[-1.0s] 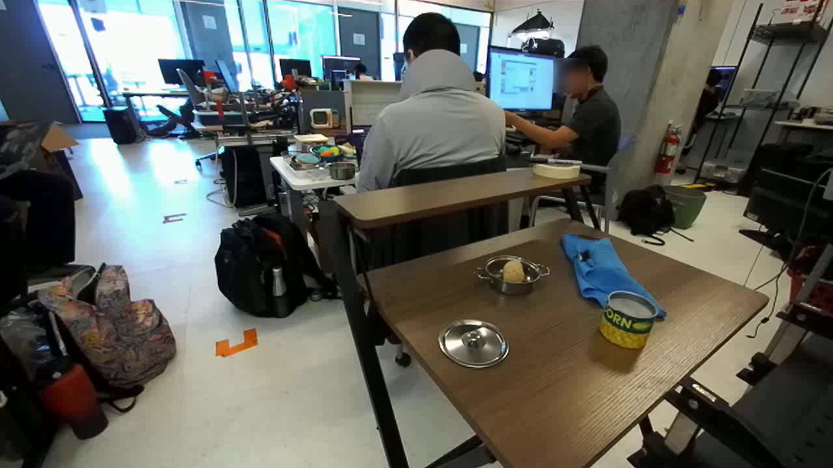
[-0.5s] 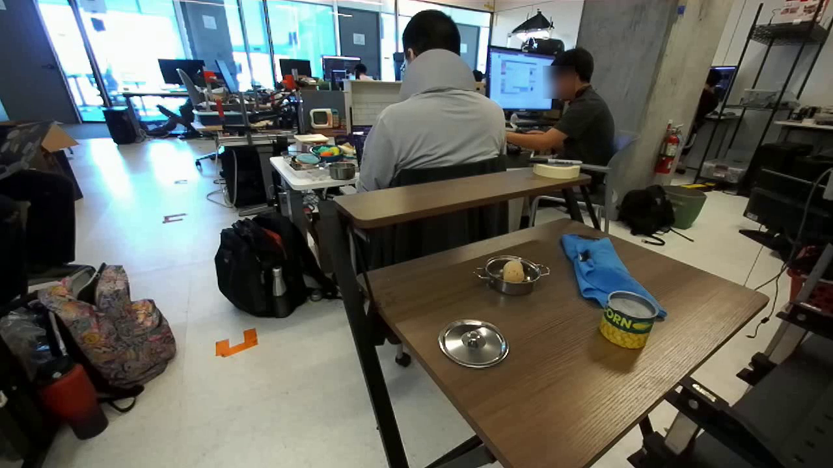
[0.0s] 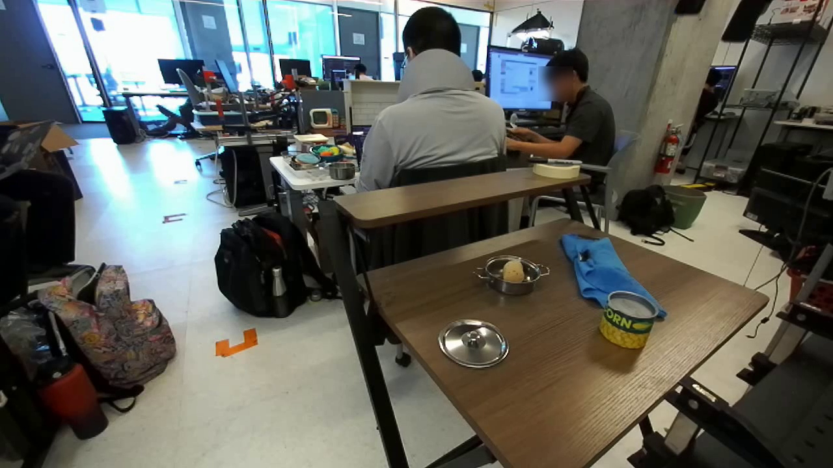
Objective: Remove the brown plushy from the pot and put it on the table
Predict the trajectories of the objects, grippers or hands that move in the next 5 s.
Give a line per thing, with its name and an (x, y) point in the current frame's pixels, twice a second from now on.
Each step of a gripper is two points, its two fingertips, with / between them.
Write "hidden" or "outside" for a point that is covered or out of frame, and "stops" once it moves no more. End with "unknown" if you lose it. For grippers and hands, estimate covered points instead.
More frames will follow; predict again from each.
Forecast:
brown plushy: (513, 273) (513, 273) (513, 273) (513, 273) (513, 273) (513, 273) (513, 273) (514, 273) (513, 272) (516, 261) (531, 244)
gripper: (734, 39)/(691, 15) (649, 130)/(600, 122) (596, 190)/(547, 189) (569, 224)/(523, 225) (555, 244)/(511, 247) (548, 256)/(506, 260) (536, 264)/(509, 267) (519, 270)/(516, 270) (517, 268)/(515, 268) (520, 258)/(519, 258) (537, 240)/(536, 240)

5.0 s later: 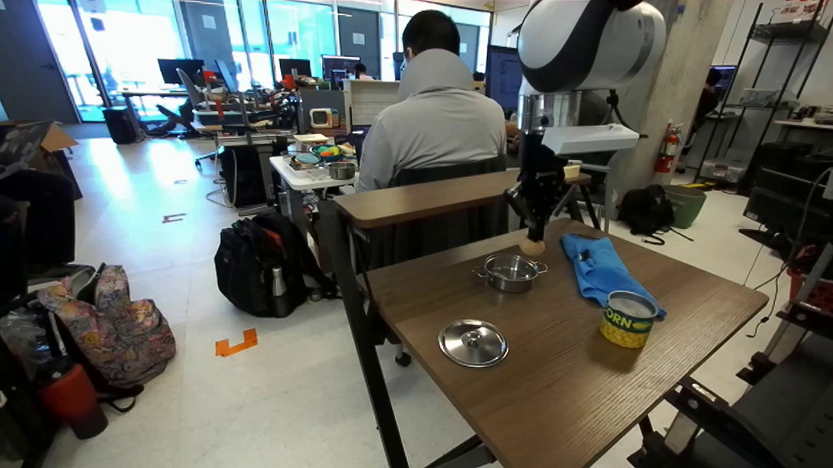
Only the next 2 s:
brown plushy: (531, 244) (511, 267) (480, 285) (460, 284) (453, 290)
gripper: (537, 240)/(536, 240) (518, 263)/(517, 264) (488, 278)/(487, 279) (466, 278)/(465, 279) (465, 285)/(452, 291)

